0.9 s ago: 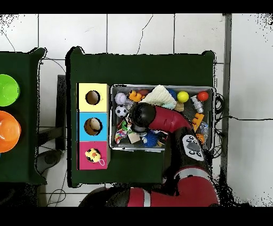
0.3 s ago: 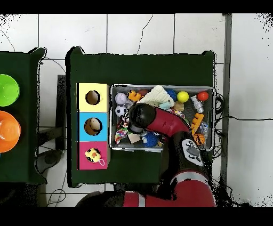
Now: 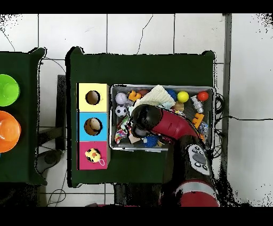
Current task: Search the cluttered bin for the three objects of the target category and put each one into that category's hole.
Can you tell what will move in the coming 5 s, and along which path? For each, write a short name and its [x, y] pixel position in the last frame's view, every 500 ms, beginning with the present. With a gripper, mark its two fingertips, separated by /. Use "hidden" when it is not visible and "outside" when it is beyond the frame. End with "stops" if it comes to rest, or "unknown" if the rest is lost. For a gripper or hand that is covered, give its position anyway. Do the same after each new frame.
multicolored polka-dot cloth: [153, 121] [169, 125] [187, 127] [194, 128] stops
orange plastic bowl: [1, 131] [1, 131] [1, 131] [1, 131] [1, 131] [1, 131] [0, 129] [1, 122] [5, 122] [8, 122] [9, 122]
left gripper: outside outside outside outside outside [2, 121]/[2, 127] [9, 119]/[10, 128] [15, 115]/[15, 129] [21, 115]/[19, 128] [25, 120]/[19, 129] [28, 123]/[19, 132]
right gripper: [131, 125]/[133, 131] [155, 131]/[156, 137] [189, 141]/[190, 146] [202, 148]/[202, 153] [203, 148]/[203, 154] [202, 147]/[202, 153] [201, 145]/[201, 151] [200, 144]/[200, 151] [198, 140]/[198, 151] [196, 135]/[197, 149] [194, 131]/[195, 146]

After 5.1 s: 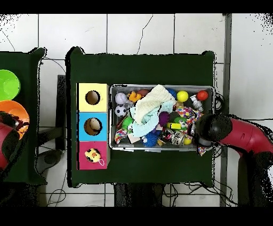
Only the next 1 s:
left gripper: [28, 124]/[20, 132] [31, 121]/[23, 131] [29, 117]/[23, 127]
right gripper: [193, 130]/[195, 145] [183, 126]/[185, 140] [187, 123]/[189, 137]

